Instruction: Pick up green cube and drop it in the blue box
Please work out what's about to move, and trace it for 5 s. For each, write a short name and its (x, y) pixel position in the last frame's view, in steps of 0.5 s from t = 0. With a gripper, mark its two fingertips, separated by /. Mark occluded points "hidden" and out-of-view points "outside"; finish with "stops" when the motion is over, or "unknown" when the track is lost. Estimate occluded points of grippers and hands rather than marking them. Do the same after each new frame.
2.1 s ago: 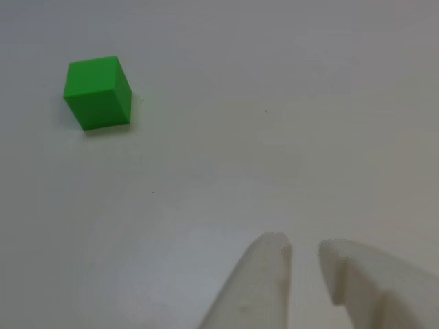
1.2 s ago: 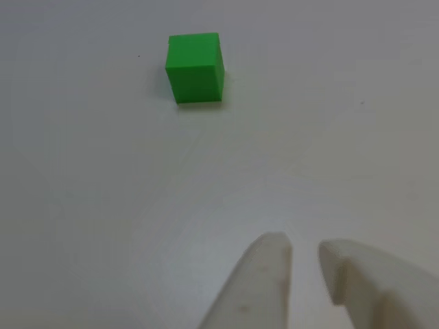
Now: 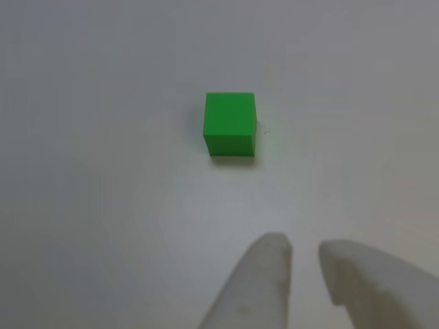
green cube: (230, 125) (334, 139) (350, 184) (349, 181) (348, 178) (343, 185) (342, 222) (366, 234) (378, 240) (378, 258) (378, 276)
white gripper: (279, 236)/(328, 243) (279, 236)/(381, 237) (279, 236)/(438, 239) (279, 236)/(438, 240) stops

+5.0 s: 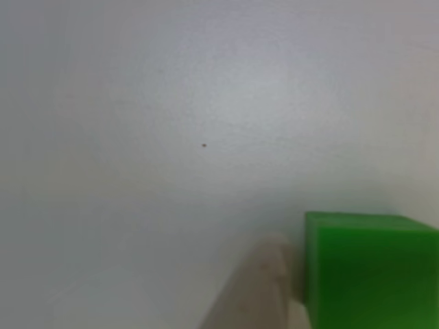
green cube: (378, 276) (392, 266) (392, 266) (382, 265) (365, 265) stops
white gripper: (279, 236)/(438, 243) (279, 236)/(438, 243) (279, 236)/(438, 241) (279, 236)/(433, 238) (279, 236)/(424, 236) stops

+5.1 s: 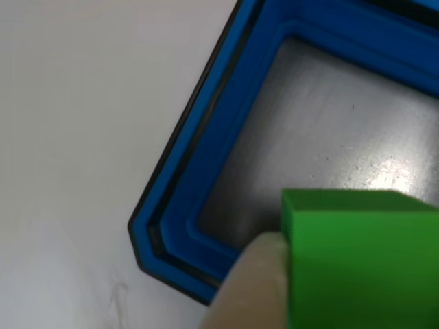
green cube: (365, 265) (365, 265) (365, 265) (365, 265) (362, 239) (361, 224) (339, 133) (297, 25) (310, 10) (337, 18) (365, 26)
white gripper: (279, 236)/(422, 236) (279, 236)/(422, 236) (279, 236)/(422, 236) (279, 236)/(422, 236) (279, 237)/(432, 238) (279, 238)/(438, 240) (279, 236)/(438, 240) (279, 236)/(427, 237) (279, 236)/(397, 238) (279, 236)/(362, 241) (279, 236)/(328, 243)

